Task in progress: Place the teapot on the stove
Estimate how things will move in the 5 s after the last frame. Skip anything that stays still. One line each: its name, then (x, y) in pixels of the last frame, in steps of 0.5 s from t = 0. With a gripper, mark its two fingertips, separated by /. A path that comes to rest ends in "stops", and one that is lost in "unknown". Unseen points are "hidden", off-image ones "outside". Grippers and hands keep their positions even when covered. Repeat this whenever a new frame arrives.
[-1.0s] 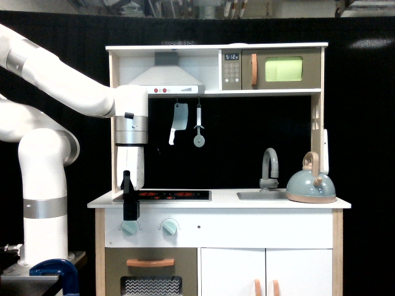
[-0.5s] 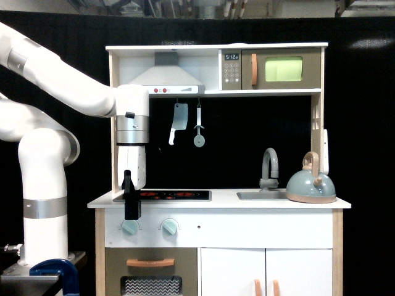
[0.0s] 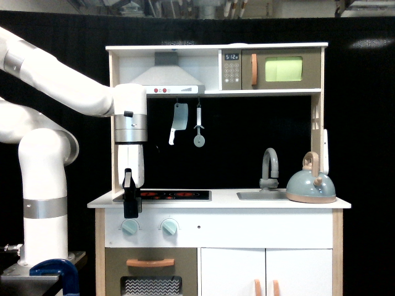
gripper: (135, 207)/(133, 212) (160, 198)/(164, 205) (200, 179)/(222, 183) (240, 167)/(274, 170) (268, 155)/(305, 158) (284, 153)/(321, 157) (289, 154)/(326, 157) (293, 156)/(329, 159) (297, 156)/(331, 159) (298, 156)/(331, 159) (313, 163)/(320, 164)

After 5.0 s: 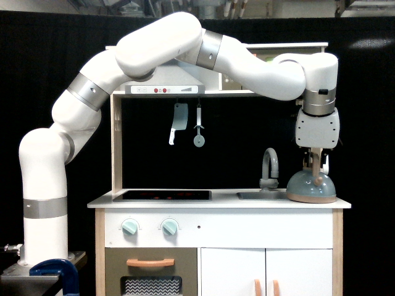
blue toy teapot: (311, 183) (313, 183) (301, 173) (275, 165) (183, 174) (159, 172) (147, 178) stops
gripper: (313, 163)/(320, 164) (313, 166)/(313, 166) (303, 154)/(303, 154) (270, 149)/(270, 149) (195, 156)/(195, 156) (159, 157)/(159, 157) (148, 161)/(148, 161) (134, 158)/(154, 160) (130, 158)/(155, 160) (134, 147)/(160, 150) (133, 125)/(161, 127)

